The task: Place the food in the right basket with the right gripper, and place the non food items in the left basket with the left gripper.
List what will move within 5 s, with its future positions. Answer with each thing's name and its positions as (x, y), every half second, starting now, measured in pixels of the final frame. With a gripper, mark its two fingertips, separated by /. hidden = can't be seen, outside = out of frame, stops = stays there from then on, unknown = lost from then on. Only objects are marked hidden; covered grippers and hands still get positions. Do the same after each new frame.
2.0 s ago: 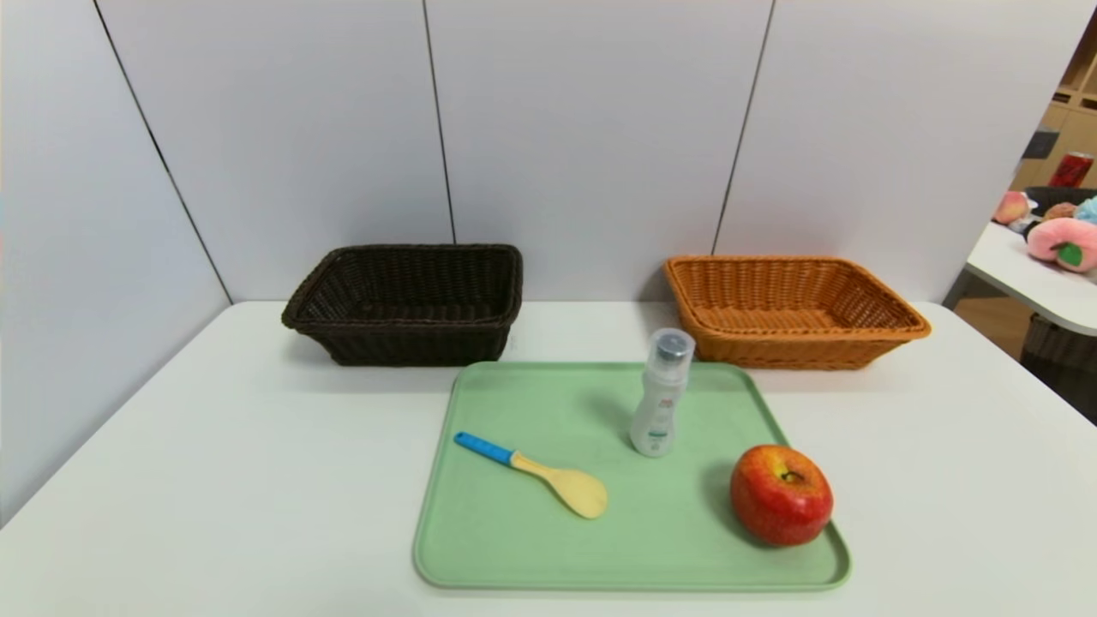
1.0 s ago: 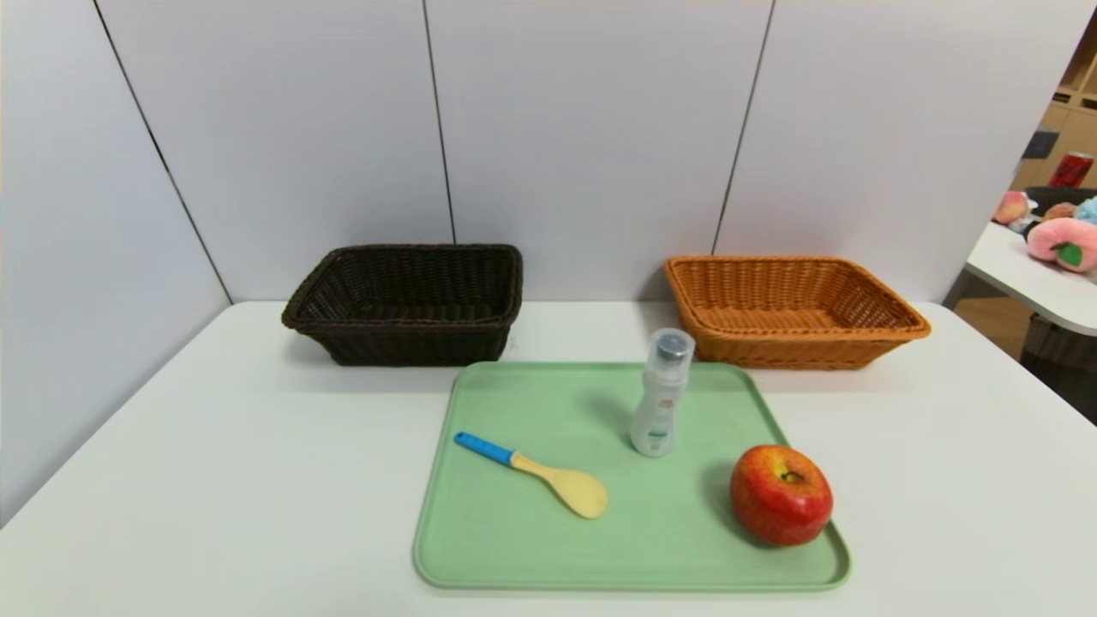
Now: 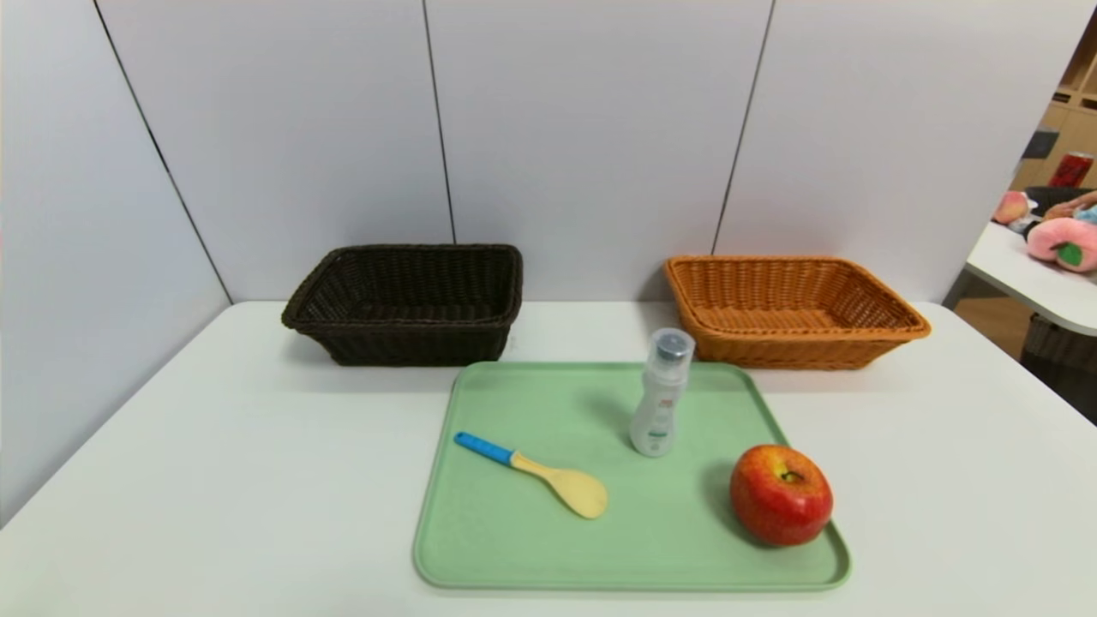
robot's left gripper: outside outside/(108, 484) (104, 402)/(203, 413) (225, 383)/(305, 409) (374, 344)/(440, 394) (440, 346)/(498, 408) (478, 386)/(512, 465) (503, 409)/(518, 495) (525, 399)/(522, 484) (522, 420)/(504, 499) (517, 425)/(501, 499)
robot's right gripper: outside outside (1014, 382)/outside (954, 446)/(1030, 434) (929, 452)/(998, 437) (923, 453)/(992, 439) (919, 468)/(989, 455) (915, 471)/(979, 455) (912, 486)/(973, 470) (910, 495)/(972, 479) (910, 496)/(973, 481)

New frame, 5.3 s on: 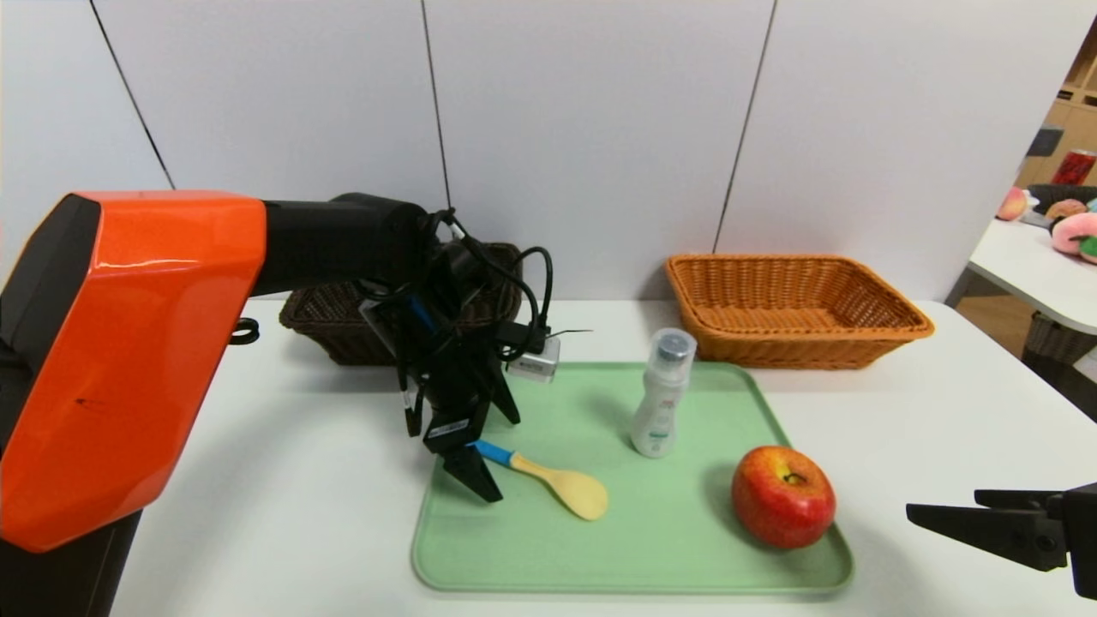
yellow spoon with blue handle: (538, 475) (538, 475) (538, 475) (538, 475) (538, 475) (538, 475) (538, 475) (538, 475) (541, 460) (528, 416) (504, 358)
robot's left gripper: (513, 421)/(498, 494) (516, 420)/(502, 494) (519, 423)/(504, 498) (519, 426)/(504, 500) (522, 421)/(508, 496) (526, 414)/(513, 488) (525, 418)/(511, 492) (522, 432)/(514, 474) (519, 447)/(518, 453) (519, 420)/(518, 426) (500, 363)/(499, 369)
robot's right gripper: (910, 497)/(973, 482) (909, 498)/(971, 482) (908, 497)/(970, 482) (908, 497)/(968, 481) (906, 490)/(966, 474) (906, 489)/(966, 474) (906, 488)/(967, 473) (907, 488)/(967, 473) (907, 487)/(968, 472) (908, 483)/(968, 468) (910, 473)/(970, 458)

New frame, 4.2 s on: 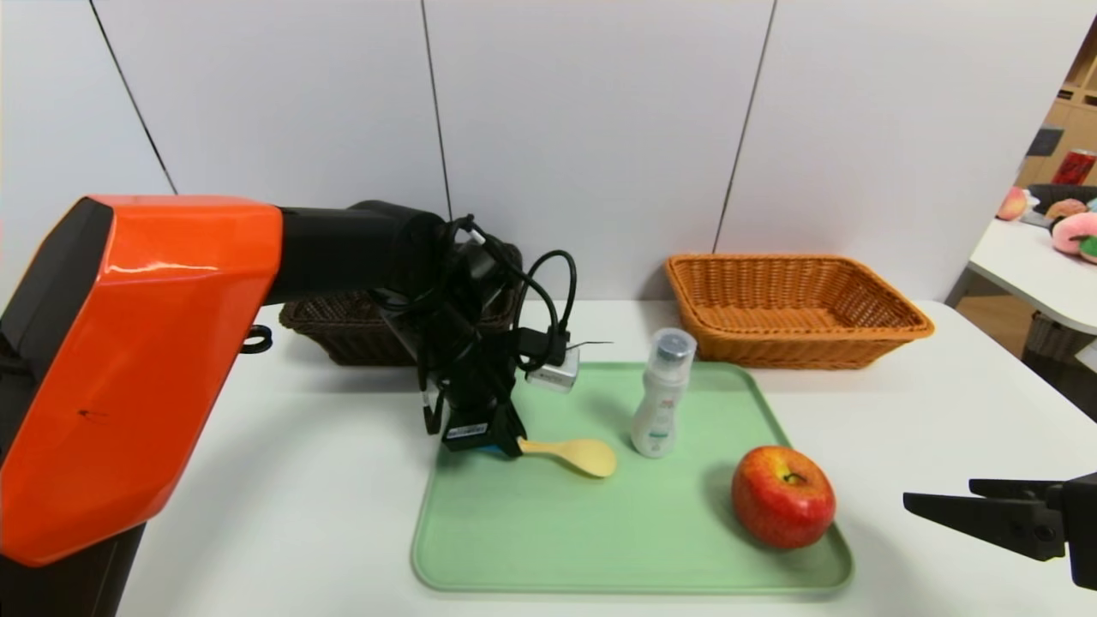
yellow spoon with blue handle: (543, 451) (518, 393) (494, 335) (432, 278) (436, 260) (426, 278) (422, 284) (423, 281) hidden hidden hidden
robot's left gripper: (519, 442)/(518, 448) (514, 403)/(513, 410) (473, 334)/(473, 341) (404, 281)/(404, 287) (416, 266)/(417, 271) (408, 283)/(408, 288) (407, 288)/(408, 293) (406, 282)/(410, 295) (408, 263)/(421, 302) (452, 240)/(487, 280) (490, 246)/(542, 278)
robot's right gripper: (907, 486)/(968, 471) (908, 472)/(968, 458) (910, 478)/(970, 462) (909, 494)/(970, 477) (921, 499)/(983, 481) (926, 494)/(988, 476) (926, 496)/(988, 478) (926, 495)/(988, 477) (926, 494)/(988, 476) (933, 489)/(994, 474) (943, 487)/(1004, 472)

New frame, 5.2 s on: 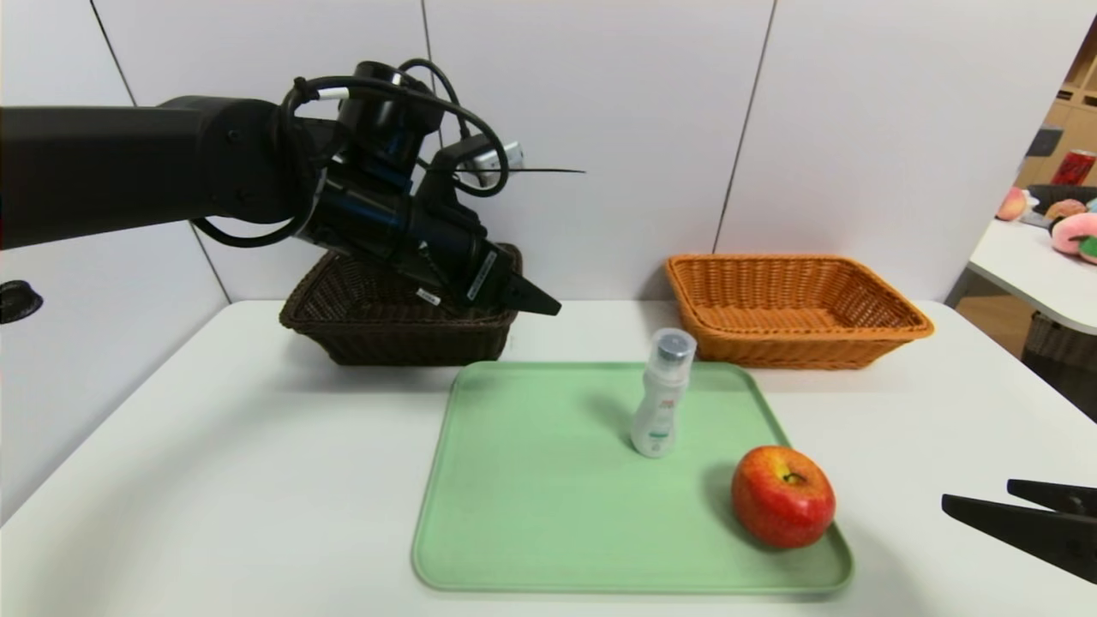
white plastic bottle: (662, 392) (662, 392) (662, 392) (662, 392) (662, 392) (662, 392) (662, 392) (661, 392) (659, 382) (608, 332) (539, 267)
robot's left gripper: (503, 270)/(556, 306) (535, 326)/(586, 378) (570, 356)/(620, 416) (597, 352)/(647, 410) (627, 354)/(679, 411) (650, 340)/(706, 397) (661, 343)/(716, 401) (674, 351)/(705, 384) (678, 352)/(701, 376) (652, 300)/(677, 320) (601, 219)/(626, 235)

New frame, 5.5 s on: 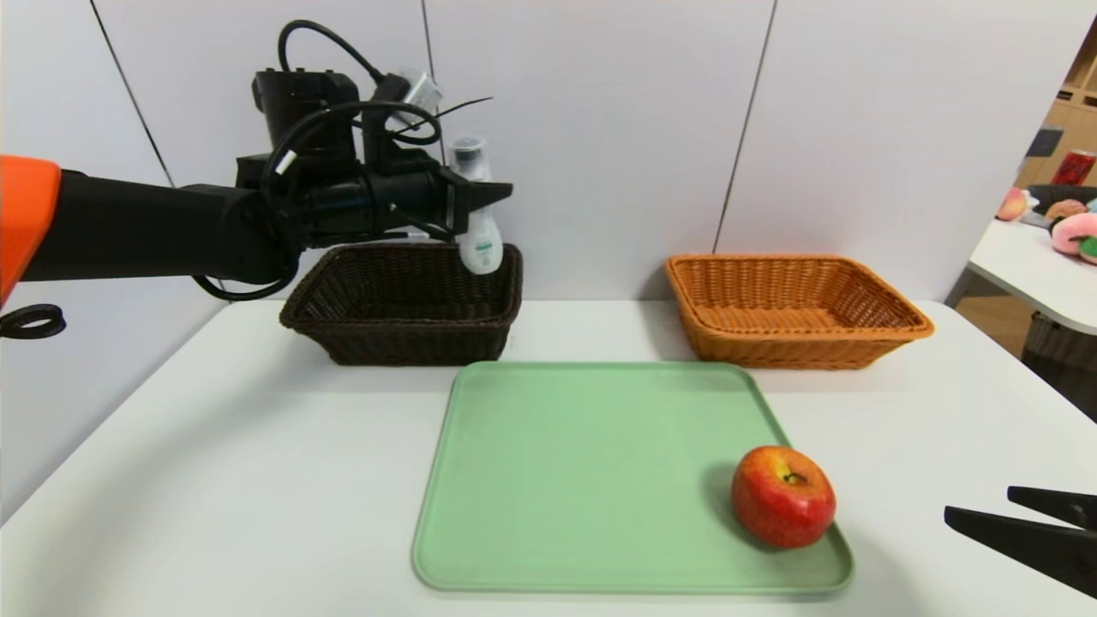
white plastic bottle: (475, 207) (445, 236) (441, 258) (444, 274) (454, 278) (475, 286) stops
robot's left gripper: (486, 177)/(508, 186) (450, 208)/(470, 216) (450, 239)/(469, 247) (451, 250)/(470, 258) (447, 248)/(476, 260) (435, 230)/(475, 246) (405, 197)/(456, 216) (362, 236)/(420, 257) (349, 350)/(403, 382) (378, 427)/(422, 491) (360, 438)/(413, 497)
robot's right gripper: (949, 501)/(1007, 479) (949, 502)/(1008, 482) (948, 504)/(1008, 483) (946, 500)/(1007, 480) (946, 499)/(1006, 480) (949, 497)/(1010, 479) (961, 498)/(1021, 478) (963, 508)/(1018, 481) (964, 509)/(1012, 476) (940, 499)/(978, 456) (855, 469)/(905, 435)

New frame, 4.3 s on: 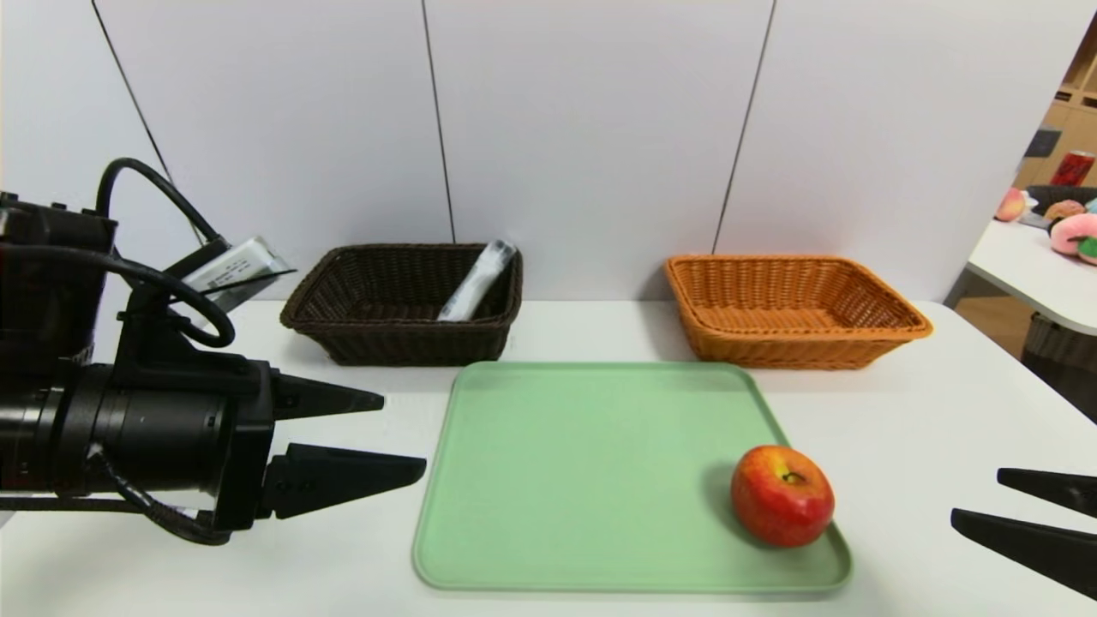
red apple: (782, 495) (782, 495) (782, 495) (782, 495) (782, 495) (782, 495) (782, 495) (782, 495) (782, 495) (782, 499) (792, 456)
robot's left gripper: (375, 403)/(419, 458) (372, 449)/(418, 515) (345, 424)/(409, 473) stops
robot's right gripper: (955, 501)/(996, 462) (883, 489)/(926, 449) (810, 440)/(875, 414) (785, 467)/(860, 438) (743, 488)/(819, 457) (727, 494)/(802, 463) (722, 502)/(797, 468) (707, 500)/(780, 466) (710, 501)/(783, 467) (727, 497)/(780, 473) (736, 450)/(791, 431)

